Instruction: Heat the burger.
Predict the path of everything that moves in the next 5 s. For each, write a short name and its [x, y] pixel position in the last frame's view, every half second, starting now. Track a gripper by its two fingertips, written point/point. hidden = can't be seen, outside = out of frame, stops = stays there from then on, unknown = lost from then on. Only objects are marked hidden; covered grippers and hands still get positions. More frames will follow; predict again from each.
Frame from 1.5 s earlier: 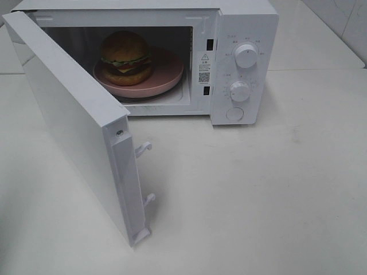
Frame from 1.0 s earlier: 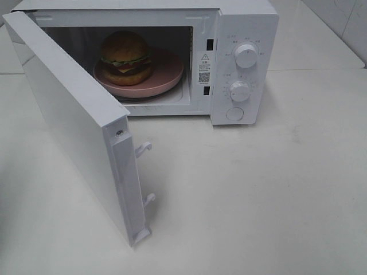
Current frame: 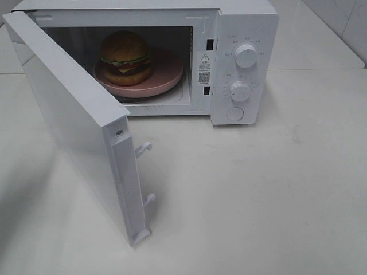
white microwave door: [78, 121] [92, 112] [107, 102] [117, 85] [121, 75] [122, 71] stops
left gripper: outside outside [100, 91]/[46, 87] [147, 73]/[89, 73] [175, 55]/[118, 58] [190, 56]/[134, 57] [194, 53]/[139, 53] [193, 45]/[139, 43] [180, 69]/[127, 62] [159, 115]/[107, 99] [103, 119]/[53, 103]

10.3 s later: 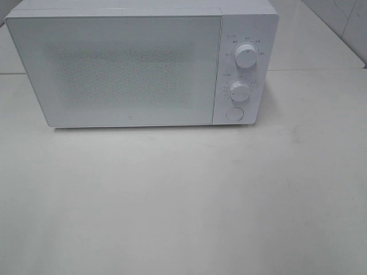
right gripper: outside outside outside outside [328, 88]/[363, 87] [293, 106]/[345, 106] [257, 117]/[318, 116] [239, 105]/[296, 104] [219, 96]/[273, 95] [215, 92]/[266, 92] [216, 89]/[265, 89]

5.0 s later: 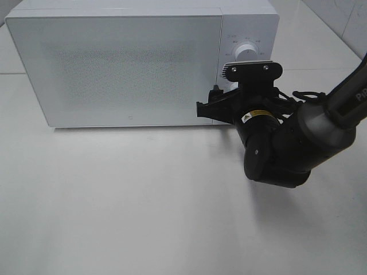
right gripper: [216, 89]/[265, 89] [220, 87]/[265, 87] [221, 89]/[259, 89] [229, 89]/[251, 89] [230, 87]/[250, 93] [232, 84]/[247, 97] [234, 82]/[245, 99] [236, 81]/[244, 100] [237, 81]/[242, 100] [239, 81]/[240, 101] [238, 77]/[240, 107]

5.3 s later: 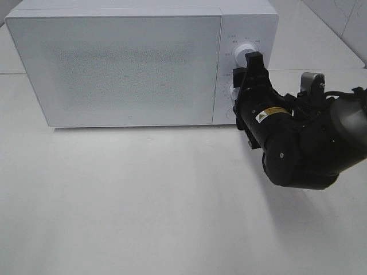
right gripper: [237, 72]/[240, 117] [243, 71]/[252, 119] [231, 104]/[248, 138] [220, 174]/[247, 188] [264, 180]/[302, 173] [298, 167]/[334, 133] outside outside outside outside outside

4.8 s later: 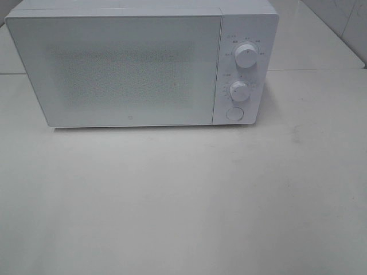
right gripper: outside outside [348, 49]/[366, 49] [343, 65]/[366, 64] [303, 96]/[366, 96] [264, 119]/[327, 119] [244, 120]/[292, 122] [243, 122]/[269, 130] [245, 124]/[251, 136] [247, 128]/[248, 137] [243, 129]/[244, 137]

